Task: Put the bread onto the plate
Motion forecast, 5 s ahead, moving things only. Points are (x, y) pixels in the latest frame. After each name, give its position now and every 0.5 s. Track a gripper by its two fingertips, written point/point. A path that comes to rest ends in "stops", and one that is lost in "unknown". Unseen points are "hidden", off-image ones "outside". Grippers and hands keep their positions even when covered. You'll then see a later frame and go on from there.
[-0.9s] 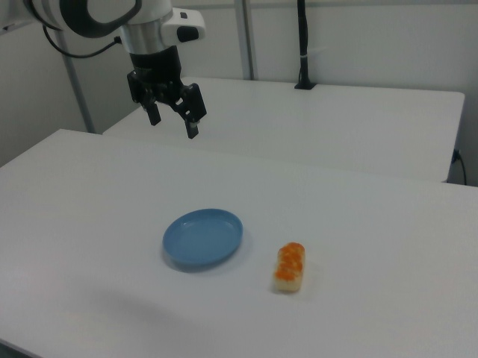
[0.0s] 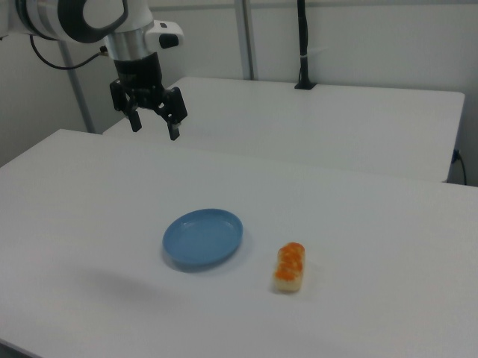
orange-topped bread: (290, 267) (290, 267) (290, 267) (290, 267) (290, 267) (289, 266) (288, 265) (238, 237) (184, 209) (196, 224) (203, 228)
gripper: (176, 138)/(141, 131) (176, 139)/(141, 132) (199, 150)/(165, 143) (241, 172)/(202, 166) (282, 218)/(244, 212) (308, 256)/(271, 249) (306, 274)/(284, 270) (259, 231)/(240, 227) (193, 218)/(179, 213) (209, 232)/(195, 228) (225, 234)/(200, 227)

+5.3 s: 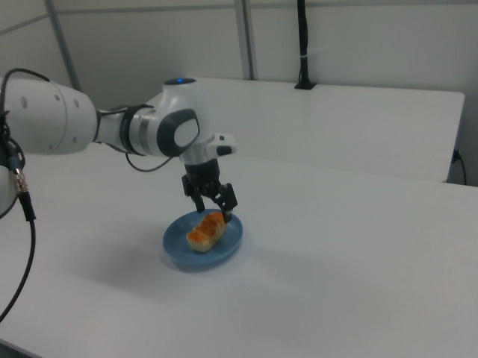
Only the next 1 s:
gripper: (229, 223)/(204, 214) (204, 169)/(183, 158) (183, 145)/(159, 134)

